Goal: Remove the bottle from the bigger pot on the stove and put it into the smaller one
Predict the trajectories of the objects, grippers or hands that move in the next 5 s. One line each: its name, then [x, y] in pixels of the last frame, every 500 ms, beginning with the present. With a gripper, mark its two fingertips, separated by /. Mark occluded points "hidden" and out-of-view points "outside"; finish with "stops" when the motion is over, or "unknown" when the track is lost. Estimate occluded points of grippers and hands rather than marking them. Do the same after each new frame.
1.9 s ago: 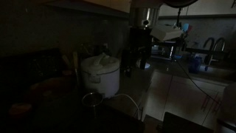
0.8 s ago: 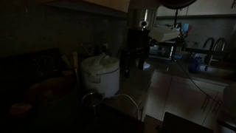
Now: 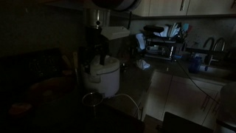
spice bottle with white label: [51, 104] [51, 104] [51, 104] [51, 104] [51, 104] [51, 104] [51, 104] [51, 104] [53, 101] [56, 91] [56, 74]
gripper: [102, 65]/[89, 72] [79, 65]/[64, 72] [62, 71]/[45, 79] [60, 80]/[45, 89] [63, 84]/[50, 94] [54, 84]/[40, 94] [51, 92]/[36, 103] [51, 96]/[39, 105] [52, 94]/[44, 100] [55, 85]/[48, 90] [54, 67]/[46, 71]

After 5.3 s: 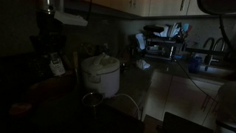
spice bottle with white label: [57, 65] [74, 73] [90, 80] [100, 85] [97, 88] [93, 91] [93, 94] [95, 98] [96, 103] stops
gripper: [57, 59]/[48, 63] [76, 57]/[67, 61] [96, 71]/[90, 76] [99, 77]/[93, 83] [96, 82]/[91, 87] [92, 85]/[87, 90] [92, 87]/[87, 92] [96, 92]/[90, 98] [97, 96]/[92, 102] [98, 96]/[91, 103] [99, 93]/[89, 103]

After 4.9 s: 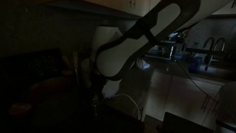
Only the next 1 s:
gripper: [99, 93]/[90, 104] [99, 87]/[88, 97] [99, 71]/[87, 80]

